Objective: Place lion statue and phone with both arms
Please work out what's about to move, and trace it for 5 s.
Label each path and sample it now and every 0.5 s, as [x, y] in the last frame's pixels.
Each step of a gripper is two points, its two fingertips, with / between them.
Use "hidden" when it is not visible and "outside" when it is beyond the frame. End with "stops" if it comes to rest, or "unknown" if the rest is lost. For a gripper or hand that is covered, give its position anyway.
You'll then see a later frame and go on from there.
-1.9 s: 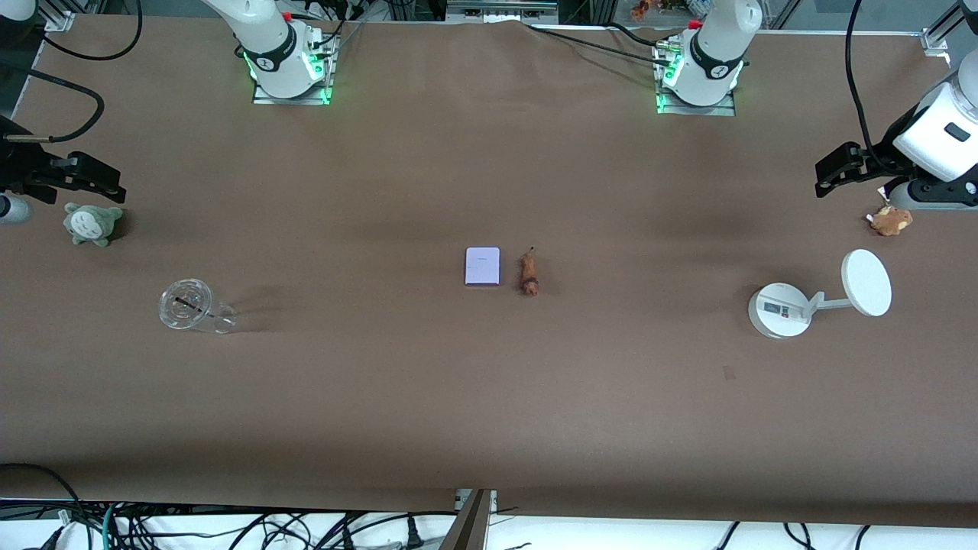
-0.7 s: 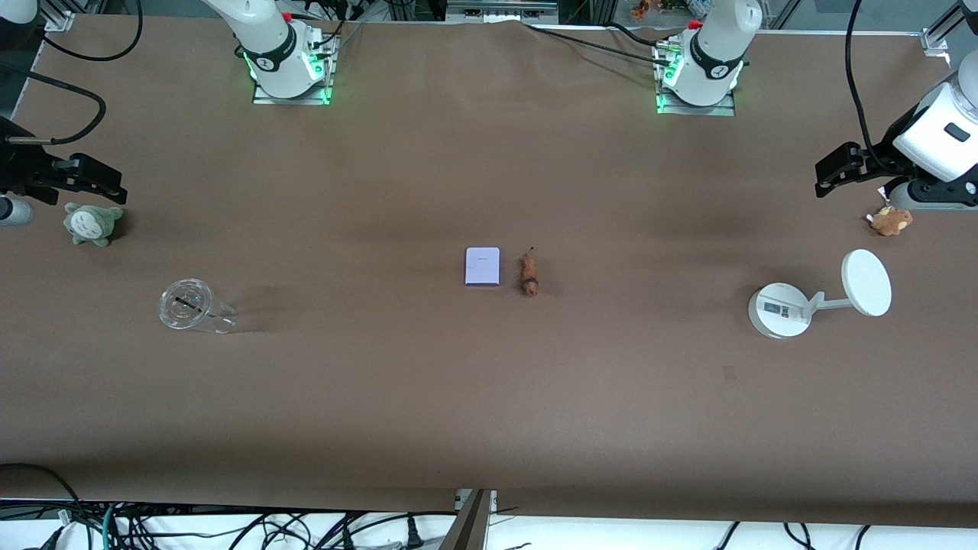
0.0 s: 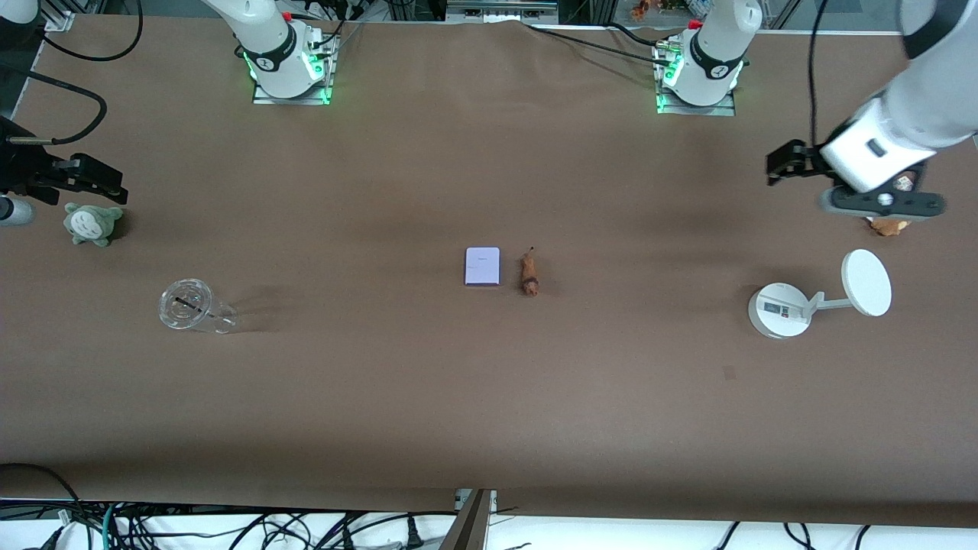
brown lion statue: [529, 273] [529, 273] [529, 273] [529, 273] [529, 273] [535, 278] [578, 277] hidden hidden [733, 309] [733, 309]
robot's left gripper: [771, 179]/[831, 185] [652, 212]/[705, 221] [563, 262]/[609, 270] [519, 264]/[560, 271] [516, 277]/[546, 284] [522, 283]/[537, 287] [569, 281]/[586, 284] [650, 282]/[667, 282] [711, 309]/[728, 309] [711, 318]/[727, 319] [718, 317]/[739, 320]
robot's right gripper: [61, 200]/[123, 199] [82, 211]/[141, 209] [109, 226]/[164, 224] [137, 249]/[190, 247] [202, 288]/[252, 283] [234, 300]/[281, 296] [256, 305]/[301, 302] [321, 303]/[366, 304] [385, 295]/[427, 299] [440, 282]/[480, 285] [463, 271]/[503, 273]

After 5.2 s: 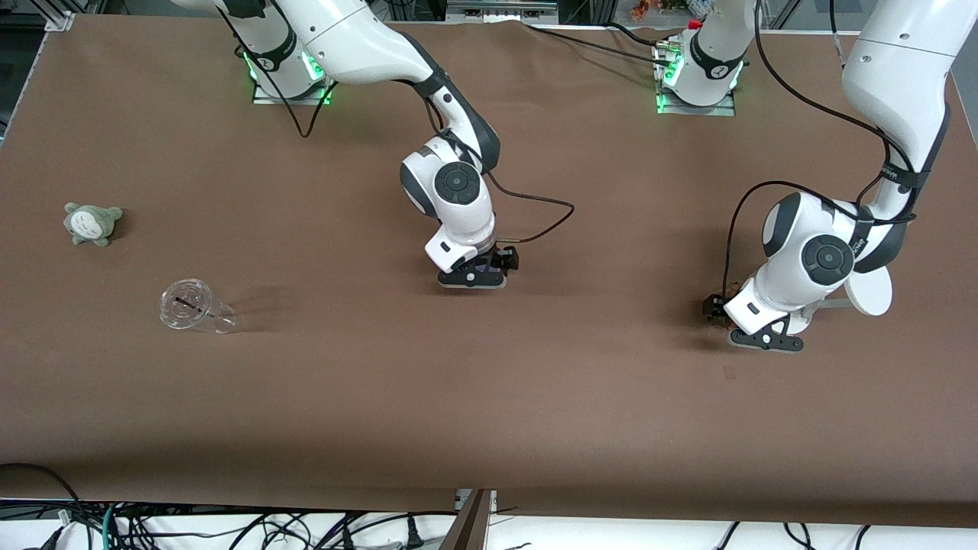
robot's left gripper: [710, 316]/[745, 321] [736, 302]/[784, 307] [788, 276]/[847, 276] [848, 224]/[914, 218] [842, 212]/[906, 209] [838, 197]/[901, 194] stops
robot's right gripper: [465, 271]/[505, 272] [464, 274]/[503, 274] [461, 275]/[500, 275] [466, 275]/[499, 275] [465, 278]/[498, 277] [422, 308]/[448, 307] [382, 316]/[408, 315] [427, 292]/[469, 293] [452, 279]/[492, 278] [456, 278]/[495, 277] [459, 281]/[494, 281]

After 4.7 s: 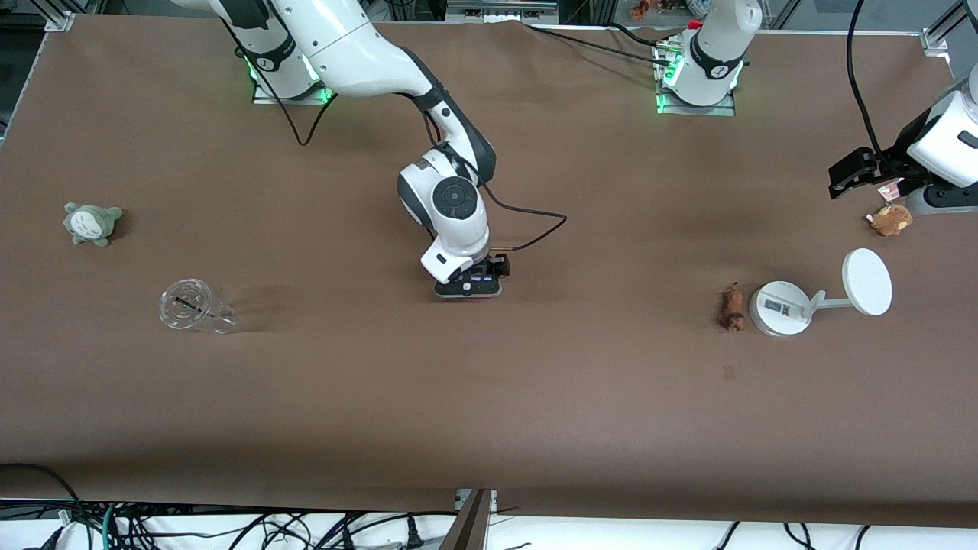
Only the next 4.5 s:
lavender folded phone: hidden hidden [428, 305] [349, 314] [278, 322] stops
robot's right gripper: [457, 279]/[495, 279] [460, 282]/[493, 282] [403, 309]/[438, 308] [294, 330]/[331, 329] [258, 324]/[294, 325] [259, 320]/[294, 321] [258, 325]/[299, 326] [206, 336]/[255, 333] [126, 275]/[182, 274] [101, 235]/[160, 233]

